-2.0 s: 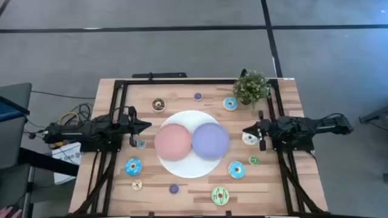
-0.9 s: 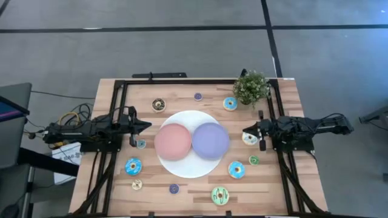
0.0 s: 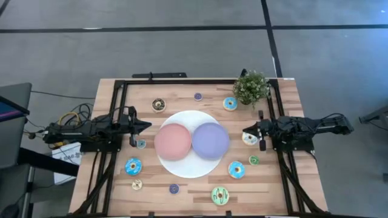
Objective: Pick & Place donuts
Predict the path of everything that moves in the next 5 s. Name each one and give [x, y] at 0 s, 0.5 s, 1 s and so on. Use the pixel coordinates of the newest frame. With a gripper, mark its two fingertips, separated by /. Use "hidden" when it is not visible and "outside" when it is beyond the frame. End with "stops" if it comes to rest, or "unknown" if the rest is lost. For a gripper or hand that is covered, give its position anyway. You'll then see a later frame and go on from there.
robot's right gripper: [243, 131]/[243, 131] [243, 131]/[243, 131] [242, 130]/[242, 130] [242, 129]/[242, 129] [243, 117]/[243, 117] [244, 106]/[244, 106] [249, 121]/[250, 120] [255, 133]/[261, 128] [252, 137]/[259, 132] [250, 139]/[257, 134] [251, 139]/[256, 135]

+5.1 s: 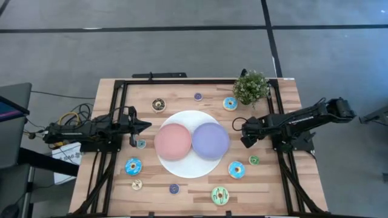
white sprinkled donut: hidden [240, 133] [215, 131] [204, 131] [204, 134] stops
robot's right gripper: [251, 138]/[255, 135] [240, 134]/[244, 132] [214, 131]/[217, 128] [205, 132]/[208, 129] [205, 135]/[207, 132] [204, 135]/[207, 130] [204, 132]/[209, 125] [217, 133]/[220, 126] [232, 143]/[234, 140] [234, 151]/[236, 147] [235, 144]/[235, 144]

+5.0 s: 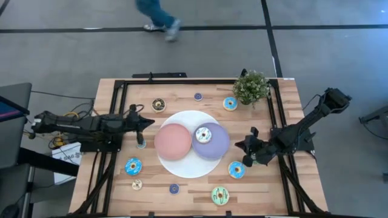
robot's left gripper: [156, 121]/[156, 121] [152, 122]/[154, 126] [135, 132]/[143, 140] [136, 137]/[145, 144] [136, 139]/[146, 145] [137, 139]/[146, 146] [137, 140]/[146, 147] [138, 142]/[144, 147] [137, 138]/[143, 143] [169, 125]/[173, 131] [174, 129]/[178, 135]

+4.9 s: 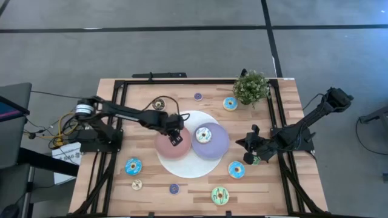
robot's left gripper: [173, 129]/[178, 135] [173, 129]/[178, 135] [172, 126]/[178, 136] [165, 116]/[170, 125] [156, 128]/[156, 128] [157, 136]/[157, 136] [162, 135]/[162, 135] [173, 154]/[173, 154] [185, 175]/[185, 176] [179, 178]/[179, 189] [177, 182]/[177, 196]
robot's right gripper: [236, 142]/[236, 142] [236, 142]/[236, 142] [236, 142]/[236, 142] [235, 142]/[235, 142] [235, 142]/[235, 142] [234, 142]/[234, 142] [231, 135]/[231, 135] [231, 132]/[231, 132] [232, 135]/[232, 135] [233, 137]/[233, 137] [232, 139]/[232, 139]

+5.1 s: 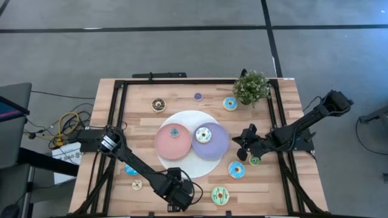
robot's left gripper: [179, 184]/[179, 197] [177, 185]/[177, 197] [177, 187]/[177, 196] [187, 162]/[186, 171] [178, 138]/[178, 146] [181, 139]/[181, 146] [181, 136]/[181, 144] [186, 136]/[187, 144] [187, 133]/[188, 143] [181, 128]/[181, 139] [167, 126]/[169, 138]

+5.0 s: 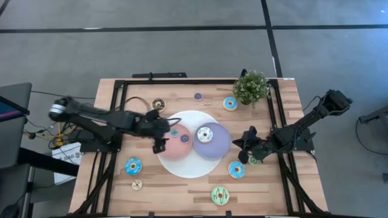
robot's left gripper: [167, 126]/[169, 138] [160, 127]/[163, 137] [158, 122]/[161, 133] stops
robot's right gripper: [233, 142]/[233, 142] [231, 139]/[231, 139] [217, 111]/[218, 110] [209, 107]/[215, 102] [215, 112]/[222, 107] [219, 108]/[227, 104] [222, 107]/[230, 104] [222, 108]/[229, 105] [223, 108]/[226, 107] [217, 114]/[220, 113] [218, 135]/[220, 133]

